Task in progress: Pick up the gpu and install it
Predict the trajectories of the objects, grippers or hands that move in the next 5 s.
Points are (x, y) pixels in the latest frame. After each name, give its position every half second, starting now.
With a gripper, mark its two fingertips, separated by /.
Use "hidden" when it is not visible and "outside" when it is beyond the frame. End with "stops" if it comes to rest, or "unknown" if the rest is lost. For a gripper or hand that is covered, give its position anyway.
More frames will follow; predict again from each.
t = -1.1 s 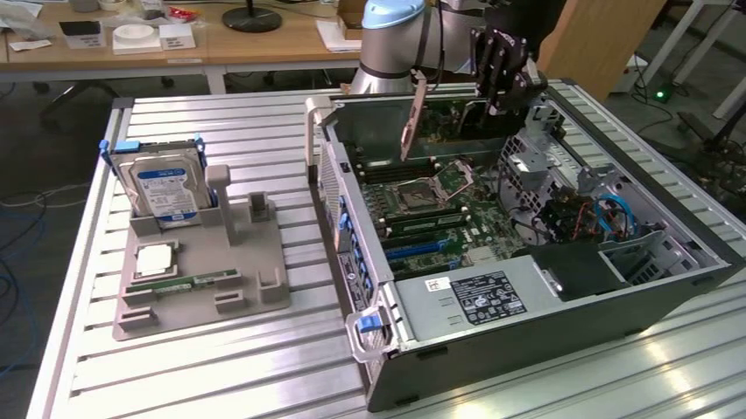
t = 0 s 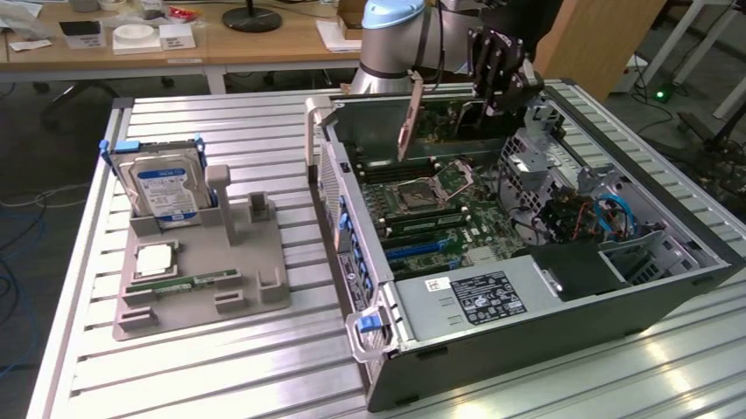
graphics card with metal bracket: (460, 121) (461, 122) (460, 125) (459, 128) (458, 130) (457, 130) (457, 132) (456, 133) (456, 135) stops
gripper: (477, 118)/(483, 126) (479, 118)/(485, 126) (477, 120)/(483, 129) (475, 126)/(480, 134) (475, 127)/(480, 135) (473, 127)/(479, 135) (473, 127)/(478, 135) (472, 129)/(478, 137) (473, 132)/(479, 140) stops

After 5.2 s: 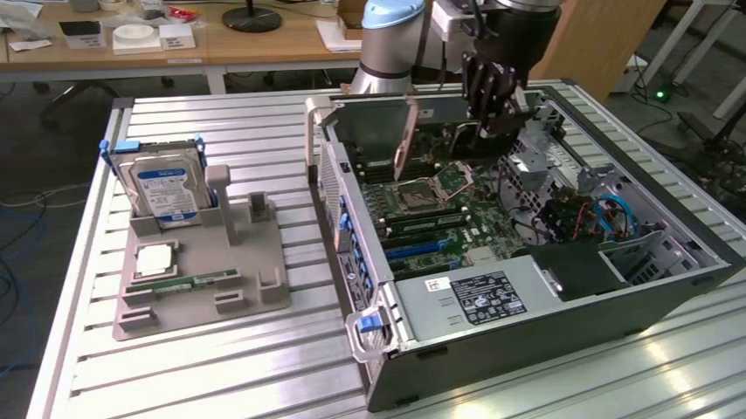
graphics card with metal bracket: (455, 142) (454, 146) (453, 149) (450, 154) (449, 157) (448, 161) (447, 163) (446, 166) (445, 168) stops
gripper: (472, 138)/(478, 146) (471, 141)/(476, 150) (471, 145)/(477, 154) (467, 148)/(473, 157) (466, 152)/(471, 161) (466, 157)/(472, 165) (463, 162)/(468, 170) (463, 163)/(468, 172) (461, 164)/(466, 173) stops

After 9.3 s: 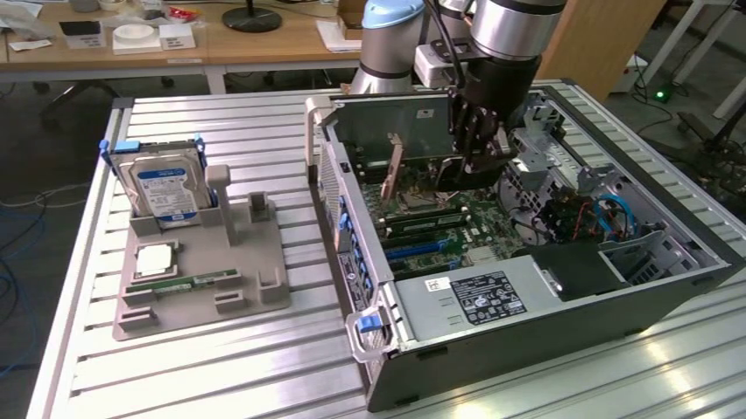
graphics card with metal bracket: (442, 175) (442, 175) (442, 176) (440, 179) (438, 182) (436, 186) (436, 189) stops
gripper: (458, 171)/(463, 180) (458, 171)/(464, 180) (458, 171)/(464, 180) (457, 175)/(462, 184) (455, 179)/(460, 188) (453, 182)/(458, 191) (454, 185)/(459, 194) stops

